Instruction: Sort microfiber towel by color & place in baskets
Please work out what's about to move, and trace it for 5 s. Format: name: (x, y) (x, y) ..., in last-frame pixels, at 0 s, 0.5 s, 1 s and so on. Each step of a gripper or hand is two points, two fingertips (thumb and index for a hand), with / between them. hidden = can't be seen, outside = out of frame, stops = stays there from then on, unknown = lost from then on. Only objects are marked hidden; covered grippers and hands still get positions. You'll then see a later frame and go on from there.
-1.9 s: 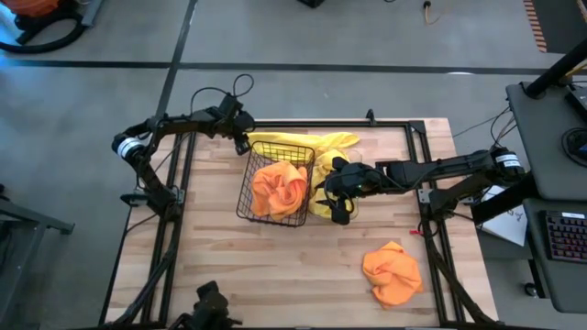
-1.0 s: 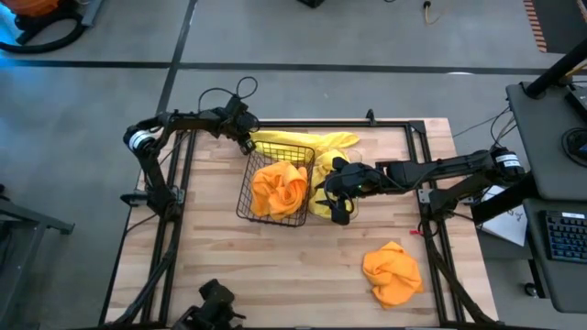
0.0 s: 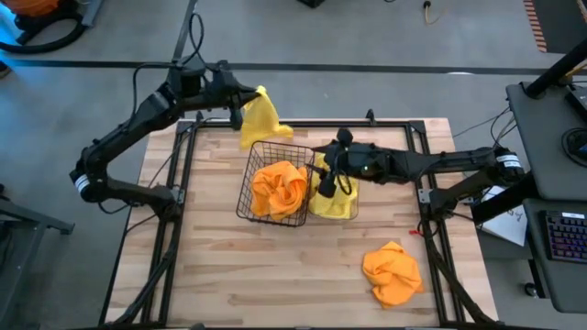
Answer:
yellow microfiber towel: (262, 120) (271, 128) (281, 137) (281, 138) (288, 146) (305, 141) (339, 179) (333, 178) (333, 182) stops
robot's left gripper: (260, 94)/(260, 94) (279, 111)/(279, 111) (285, 118)/(285, 118) (285, 119)/(285, 119) (297, 130)/(297, 130) (292, 128)/(292, 132) (275, 114)/(278, 128) (272, 122)/(275, 135) (275, 125)/(278, 138) (278, 128)/(280, 141) (281, 153)/(282, 166)
robot's right gripper: (307, 164)/(312, 151) (304, 145)/(309, 131) (297, 139)/(303, 127) (294, 144)/(298, 134) (285, 147)/(293, 125) (308, 133)/(308, 132) (346, 155)/(346, 155) (341, 148)/(341, 148) (327, 176)/(327, 176) (325, 184)/(326, 183) (334, 189)/(340, 180)

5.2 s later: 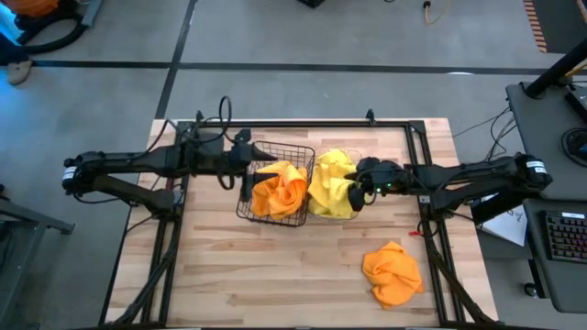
orange microfiber towel: (393, 274) (393, 274) (393, 274) (393, 274) (393, 274) (393, 274) (393, 274) (393, 274) (393, 275) (384, 278) (313, 234)
robot's left gripper: (278, 159)/(279, 172) (274, 157)/(276, 170) (273, 158)/(275, 171) (272, 160)/(274, 173) (274, 159)/(276, 172) (276, 167)/(277, 179) (275, 188)/(274, 200) (273, 206)/(271, 218) (273, 206)/(271, 218) (271, 205)/(269, 217) (264, 194)/(263, 206)
robot's right gripper: (338, 186)/(344, 177) (339, 201)/(345, 192) (343, 196)/(349, 184) (342, 188)/(345, 185) (335, 186)/(335, 186) (336, 183)/(339, 178) (357, 223)/(363, 212) (387, 262)/(398, 252) (384, 274)/(394, 264) (384, 274)/(384, 274) (324, 243)/(324, 243)

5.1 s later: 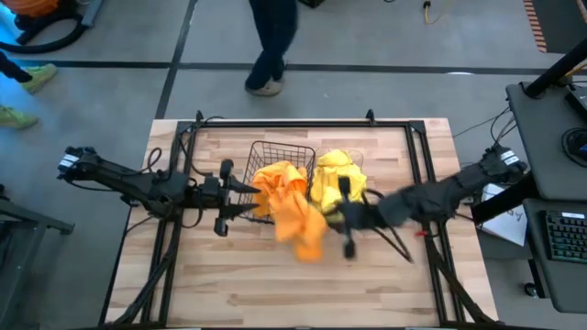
orange microfiber towel: (298, 223) (276, 183) (275, 186) stops
robot's left gripper: (262, 193)/(261, 204) (251, 182)/(252, 194) (259, 184)/(260, 195) (271, 183)/(271, 183) (271, 184)/(271, 184) (276, 188)/(276, 188) (276, 191)/(276, 191) (273, 182)/(273, 182) (244, 196)/(244, 196) (227, 196)/(227, 196) (231, 196)/(231, 196)
robot's right gripper: (313, 223)/(313, 222) (286, 174)/(286, 173) (285, 182)/(289, 171) (303, 182)/(308, 167) (318, 195)/(323, 182) (322, 195)/(327, 182) (321, 195)/(326, 182) (327, 200)/(330, 185) (358, 209)/(359, 193) (371, 206)/(373, 190) (383, 204)/(384, 188)

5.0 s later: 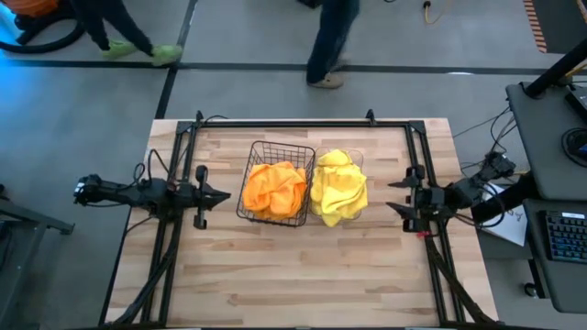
bystander's hand: outside outside outside outside (194, 14)/(192, 21) (236, 25)/(234, 32) (279, 35)/(276, 44) (296, 18)/(293, 25) (293, 13)/(289, 20) (279, 22)/(276, 28) (271, 27)/(268, 33)

